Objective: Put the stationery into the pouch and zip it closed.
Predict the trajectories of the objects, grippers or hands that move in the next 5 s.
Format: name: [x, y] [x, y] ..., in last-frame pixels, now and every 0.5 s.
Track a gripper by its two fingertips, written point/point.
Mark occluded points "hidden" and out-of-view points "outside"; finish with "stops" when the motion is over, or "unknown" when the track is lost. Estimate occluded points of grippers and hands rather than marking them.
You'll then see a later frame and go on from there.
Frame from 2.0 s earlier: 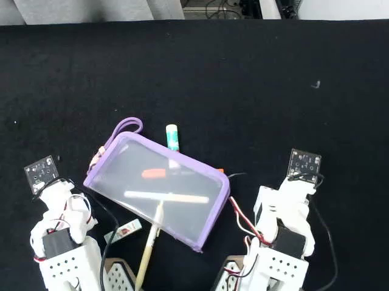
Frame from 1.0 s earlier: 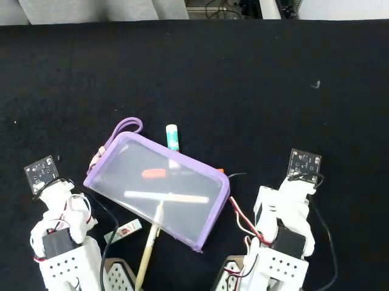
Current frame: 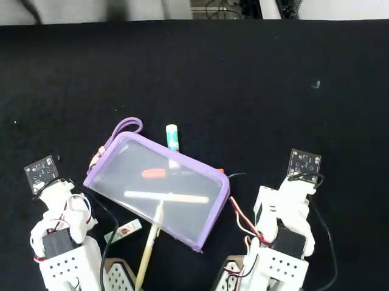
right gripper: [285, 191]/[291, 192] [283, 189]/[289, 190] [276, 185]/[282, 185] [243, 169]/[254, 163] [200, 148]/[221, 134] [154, 124]/[174, 110] [125, 115]/[144, 101] [124, 128]/[141, 114] [129, 128]/[143, 117] [131, 126]/[140, 120] [132, 128]/[138, 123]

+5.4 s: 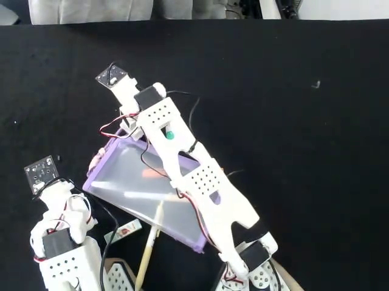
purple mesh zipper pouch: [159, 191] [158, 190] [168, 182] [164, 162] [155, 139] [156, 130] [163, 128] [170, 127] [177, 116] [183, 121] [185, 129]
green and white glue stick: [173, 147] [173, 147] [175, 147] [174, 146] [173, 145] [171, 145] [170, 146] [169, 146] [170, 146] [167, 146] [163, 146]
right gripper: [133, 129]/[137, 126] [127, 117]/[131, 113] [126, 75]/[131, 71] [118, 42]/[124, 39] [109, 13]/[115, 11] [128, 6]/[135, 5] [167, 15]/[173, 12] [206, 23]/[212, 20] [268, 27]/[274, 23] [269, 93]/[275, 89] [255, 169]/[259, 165]

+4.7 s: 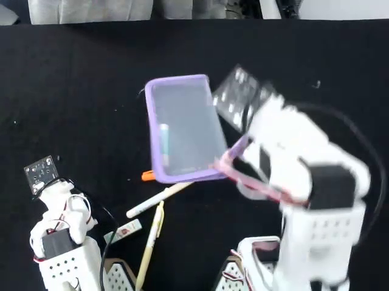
purple mesh zipper pouch: [186, 129] [184, 130] [184, 130] [184, 130] [184, 130] [184, 130] [185, 128] [190, 121] [210, 112] [238, 103] [272, 96]
right gripper: [249, 137]/[255, 133] [258, 191]/[263, 186] [271, 201]/[312, 169] [258, 207]/[280, 165] [236, 198]/[247, 157] [229, 187]/[237, 154] [227, 175]/[234, 157] [243, 153]/[247, 145] [268, 118]/[272, 112] [295, 80]/[299, 75] [309, 54]/[314, 49]

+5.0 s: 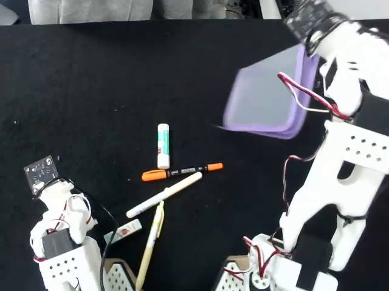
purple mesh zipper pouch: [272, 96] [261, 112] [218, 142] [230, 139] stops
left gripper: [67, 198]/[73, 195] [67, 198]/[73, 195] [67, 198]/[73, 195] [67, 198]/[73, 195] [67, 198]/[73, 195] [68, 197]/[75, 194] [80, 192]/[86, 191] [105, 186]/[114, 188] [123, 174]/[142, 184] [141, 162]/[171, 179] [152, 153]/[188, 175]
right gripper: [309, 54]/[314, 49] [255, 74]/[261, 69] [197, 122]/[202, 118] [196, 172]/[202, 168] [196, 176]/[213, 165] [198, 172]/[222, 160] [202, 170]/[221, 162] [203, 169]/[217, 162] [201, 169]/[212, 163] [200, 169]/[207, 164] [199, 169]/[204, 164]

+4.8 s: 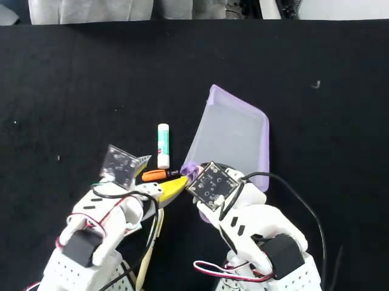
purple mesh zipper pouch: [230, 139] [231, 136] [232, 134] [231, 137] [231, 139] [228, 136] [227, 133] [231, 133] [235, 131] [235, 131] [218, 123]
left gripper: [151, 155]/[188, 177] [153, 149]/[188, 172] [155, 145]/[188, 169] [157, 149]/[189, 175] [159, 150]/[190, 178] [160, 146]/[187, 170] [161, 142]/[184, 159] [164, 141]/[189, 161] [176, 140]/[193, 155] [183, 143]/[189, 149] [169, 134]/[172, 138]
right gripper: [199, 169]/[204, 164] [199, 169]/[204, 164] [199, 169]/[204, 164] [199, 169]/[204, 165] [199, 169]/[204, 165] [199, 169]/[204, 165] [199, 169]/[204, 165] [199, 170]/[204, 165] [199, 170]/[204, 165] [207, 165]/[211, 162] [218, 161]/[223, 158]

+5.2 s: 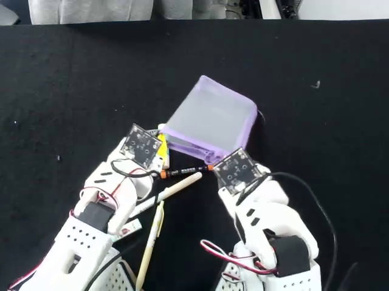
purple mesh zipper pouch: [210, 119] [207, 117] [204, 116] [214, 120] [223, 122] [228, 118] [228, 117] [208, 105] [205, 105] [199, 104] [193, 102]
left gripper: [161, 130]/[163, 133] [156, 127]/[159, 131] [153, 126]/[156, 130] [164, 133]/[173, 142] [172, 136]/[188, 149] [180, 128]/[187, 136] [179, 126]/[183, 130] [163, 116]/[168, 121] [160, 111]/[165, 117] [155, 109]/[159, 115] [149, 107]/[153, 113]
right gripper: [222, 160]/[227, 156] [237, 156]/[242, 153] [244, 154]/[250, 152] [249, 153]/[255, 151] [250, 153]/[256, 151] [250, 153]/[257, 151] [249, 154]/[283, 147] [242, 154]/[281, 145] [236, 153]/[265, 132] [237, 156]/[264, 136] [239, 158]/[262, 140]

